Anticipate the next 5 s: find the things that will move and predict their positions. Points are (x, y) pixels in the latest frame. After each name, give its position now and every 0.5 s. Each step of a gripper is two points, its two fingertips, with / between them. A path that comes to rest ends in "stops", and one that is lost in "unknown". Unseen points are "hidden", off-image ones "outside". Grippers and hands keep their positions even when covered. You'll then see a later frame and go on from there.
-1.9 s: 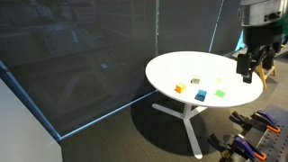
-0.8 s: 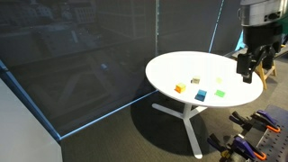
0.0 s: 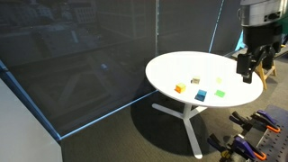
gripper: (266, 68)/(248, 81) (266, 68)/(248, 81) (266, 68)/(247, 80) (265, 66)/(245, 75) (253, 63)/(233, 67) (239, 56)/(220, 57) (230, 53)/(212, 53) (227, 56)/(210, 55) (225, 60)/(208, 58) (222, 61)/(205, 59) (221, 60)/(205, 59)

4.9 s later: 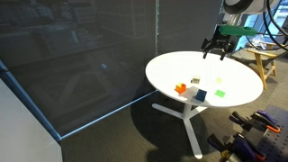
gripper: (221, 60)/(205, 59) (221, 60)/(205, 59) (221, 59)/(205, 57) (223, 57)/(207, 54) (223, 57)/(208, 54) (221, 59)/(207, 57) (221, 62)/(206, 59) (220, 65)/(206, 62) (218, 67)/(204, 65) (216, 70)/(203, 68) (216, 71)/(202, 70)

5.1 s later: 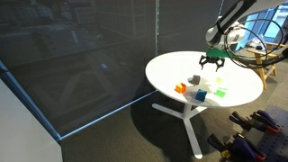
gripper: (215, 71)/(202, 70) (215, 72)/(202, 70) (214, 73)/(201, 71) (212, 72)/(200, 71) (210, 73)/(198, 71) (208, 74)/(196, 72) (205, 74)/(193, 73) (203, 76)/(191, 74) (203, 77)/(192, 75) stops

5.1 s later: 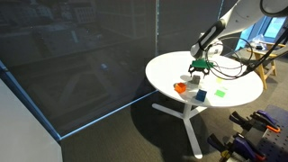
gray cube: (196, 80) (196, 80) (197, 80) (197, 79) (198, 76) (201, 73) (203, 72) (205, 73) (205, 75) (206, 78) (207, 80)
gripper: (203, 78)/(192, 77) (202, 80)/(193, 78) (200, 80)/(194, 79) (201, 79)/(194, 78) (202, 76)/(195, 75) (204, 73)/(197, 72) (208, 71)/(200, 71) (209, 72)/(202, 71) (209, 74)/(202, 74) (209, 77)/(201, 78) (211, 79)/(203, 80)

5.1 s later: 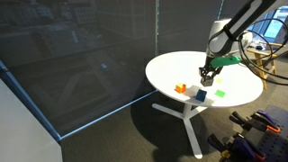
gray cube: (207, 81) (208, 84) (207, 85) (206, 87) (205, 88) (204, 88) stops
gripper: (211, 80)/(204, 81) (212, 83)/(205, 84) (210, 84)/(203, 85) (209, 85)/(202, 87) (210, 87)/(202, 88) (209, 87)/(202, 88) (207, 86)/(200, 87) (207, 86)/(200, 87) (210, 84)/(198, 86) (210, 82)/(197, 84) (212, 77)/(199, 78)

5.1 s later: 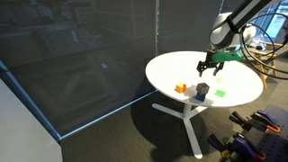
gripper: (214, 76)/(200, 77) (217, 71)/(204, 71) (221, 68)/(206, 67) (222, 67)/(208, 66) (222, 67)/(207, 66) (223, 67)/(209, 66) (229, 65)/(214, 64) (233, 65)/(218, 62) (234, 66)/(219, 62) (233, 69)/(219, 66) (233, 73)/(219, 69)

